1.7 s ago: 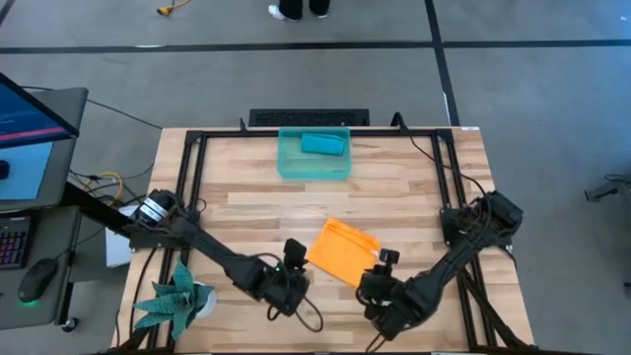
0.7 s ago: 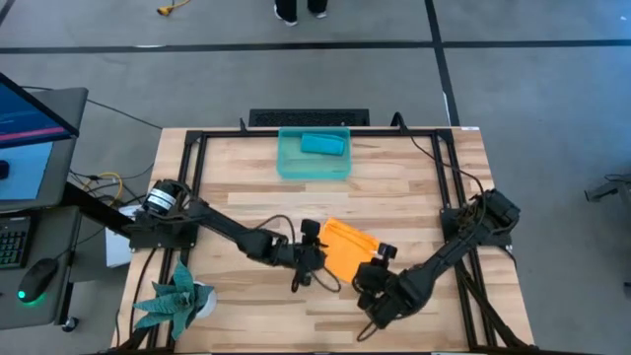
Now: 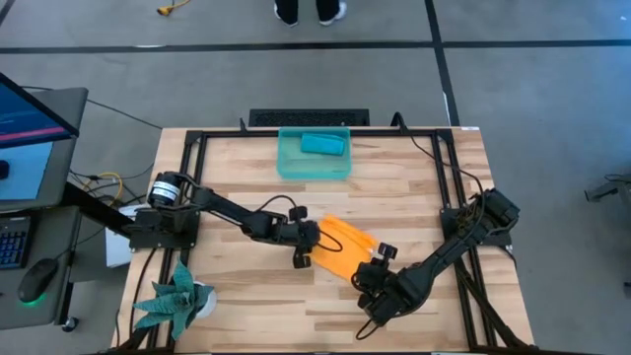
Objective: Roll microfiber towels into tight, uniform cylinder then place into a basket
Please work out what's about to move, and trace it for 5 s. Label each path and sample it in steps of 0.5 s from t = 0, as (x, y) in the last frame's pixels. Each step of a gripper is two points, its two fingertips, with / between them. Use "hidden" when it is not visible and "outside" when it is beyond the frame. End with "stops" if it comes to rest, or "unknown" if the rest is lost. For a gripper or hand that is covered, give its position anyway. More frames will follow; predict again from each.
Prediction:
orange microfiber towel: (341, 249) (335, 248) (329, 247) (328, 247) (328, 248) (327, 236) (324, 229) (319, 242) stops
robot's left gripper: (316, 236)/(317, 244) (300, 239)/(303, 245) (303, 245)/(305, 253) (319, 244)/(318, 252) (327, 251)/(325, 259) (323, 234)/(323, 241) (320, 229)/(321, 237) (318, 241)/(318, 249) (301, 245)/(301, 254) stops
robot's right gripper: (361, 272)/(363, 265) (361, 272)/(363, 265) (359, 269)/(362, 261) (357, 276)/(360, 268) (357, 284)/(360, 276) (356, 283)/(359, 275) (356, 282)/(359, 275) (352, 272)/(354, 264) (348, 258)/(349, 250) (354, 238)/(355, 231) (336, 258)/(335, 250)

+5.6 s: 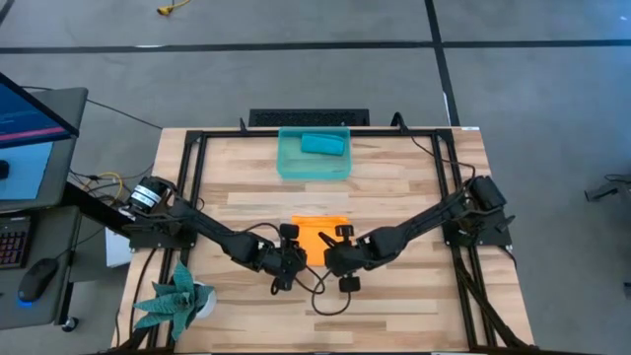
robot's left gripper: (305, 252)/(304, 260) (307, 254)/(305, 262) (307, 253)/(305, 261) (305, 251)/(303, 259) (304, 250)/(301, 257) (300, 244)/(299, 252) (294, 260)/(293, 268) (295, 266)/(293, 274) (295, 268)/(293, 276) (297, 265)/(295, 273) (300, 264)/(297, 271)
robot's right gripper: (331, 263)/(331, 256) (337, 263)/(337, 255) (342, 264)/(343, 257) (346, 266)/(346, 259) (346, 266)/(346, 258) (354, 259)/(354, 250) (359, 265)/(360, 257) (344, 265)/(344, 258) (343, 272)/(343, 261) stops

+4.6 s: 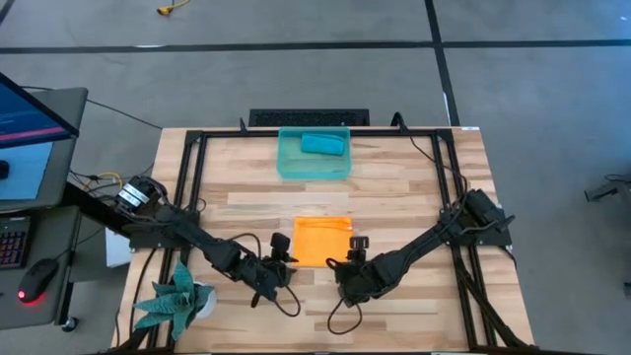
orange microfiber towel: (323, 242) (324, 241) (324, 238) (324, 239) (323, 245) (318, 262) (313, 265) (308, 262) (301, 253) (300, 248) (299, 248)
robot's left gripper: (299, 263)/(296, 270) (301, 262)/(299, 270) (300, 254)/(299, 262) (299, 250)/(298, 257) (300, 257)/(299, 258) (289, 274)/(288, 275) (284, 280)/(284, 281) stops
robot's right gripper: (346, 270)/(346, 258) (347, 270)/(347, 258) (347, 271)/(348, 259) (349, 266)/(350, 257) (350, 265)/(350, 264) (341, 295)/(341, 294) (337, 292)/(337, 292) (330, 275)/(330, 274) (329, 254)/(329, 254) (326, 242)/(326, 242) (327, 242)/(327, 241)

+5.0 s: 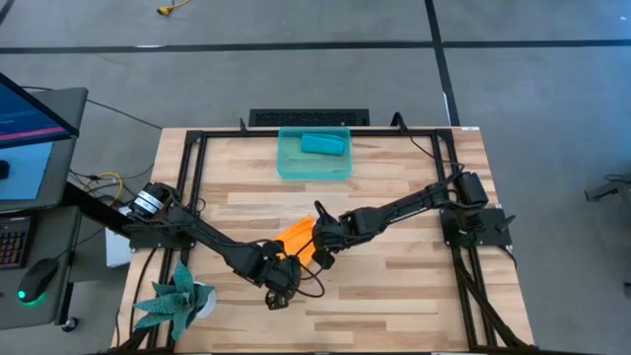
orange microfiber towel: (299, 248) (297, 245) (295, 245) (295, 246) (292, 242) (289, 238) (289, 237) (289, 237) (289, 237) stops
robot's left gripper: (285, 277)/(286, 281) (280, 266)/(280, 272) (277, 248)/(278, 254) (284, 265)/(284, 271) (285, 268)/(284, 274) (285, 268)/(285, 275) (283, 270)/(283, 276) (298, 265)/(298, 271) (286, 259)/(287, 265) (284, 263)/(285, 269) (279, 265)/(279, 271)
robot's right gripper: (327, 242)/(327, 241) (327, 242)/(327, 241) (327, 242)/(327, 242) (327, 242)/(327, 242) (325, 233)/(325, 233) (319, 227)/(319, 226) (319, 226)/(319, 226) (319, 227)/(319, 226) (319, 227)/(319, 226) (316, 229)/(319, 227) (322, 224)/(327, 219)

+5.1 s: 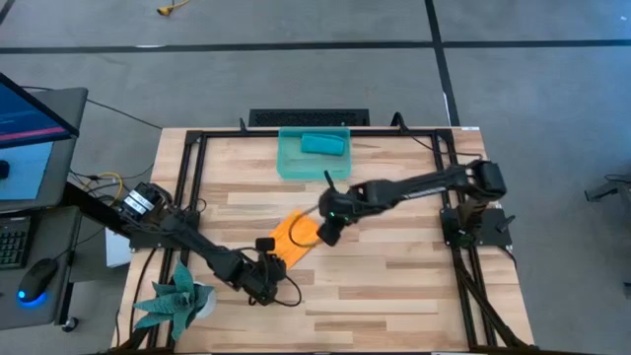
orange microfiber towel: (292, 243) (291, 250) (288, 256) stops
robot's left gripper: (278, 266)/(277, 272) (272, 275)/(271, 281) (270, 282)/(268, 288) (270, 282)/(268, 288) (270, 281)/(269, 288) (270, 281)/(269, 288) (269, 282)/(268, 289) (269, 282)/(268, 289) (269, 282)/(268, 289) (268, 281)/(268, 288) (268, 277)/(267, 288)
robot's right gripper: (326, 224)/(330, 218) (328, 256)/(329, 248) (311, 269)/(310, 262) (310, 255)/(310, 248) (313, 256)/(313, 249) (316, 255)/(316, 250) (323, 242)/(324, 237) (304, 272)/(303, 267) (308, 256)/(308, 254) stops

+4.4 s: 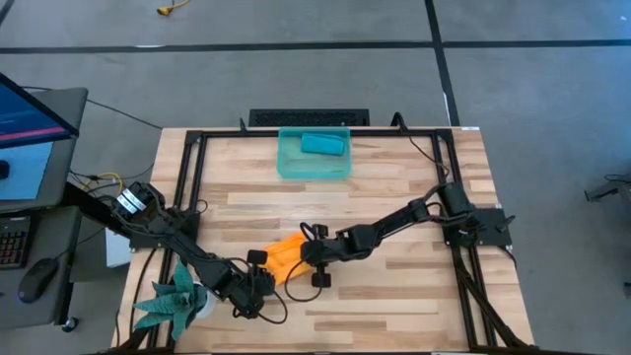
robot's left gripper: (269, 282)/(268, 288) (268, 278)/(267, 288) (267, 276)/(265, 286) (289, 275)/(288, 285) (294, 267)/(293, 276) (287, 264)/(287, 264) (287, 267)/(287, 267) (285, 268)/(285, 268) (278, 278)/(278, 278) stops
robot's right gripper: (308, 261)/(308, 261) (311, 257)/(311, 257) (311, 257)/(311, 256) (311, 257)/(311, 256) (311, 257)/(311, 256) (311, 257)/(311, 257) (312, 259)/(313, 253) (326, 251)/(327, 244) (321, 275)/(320, 268) (314, 285)/(311, 272) (309, 290)/(305, 277)

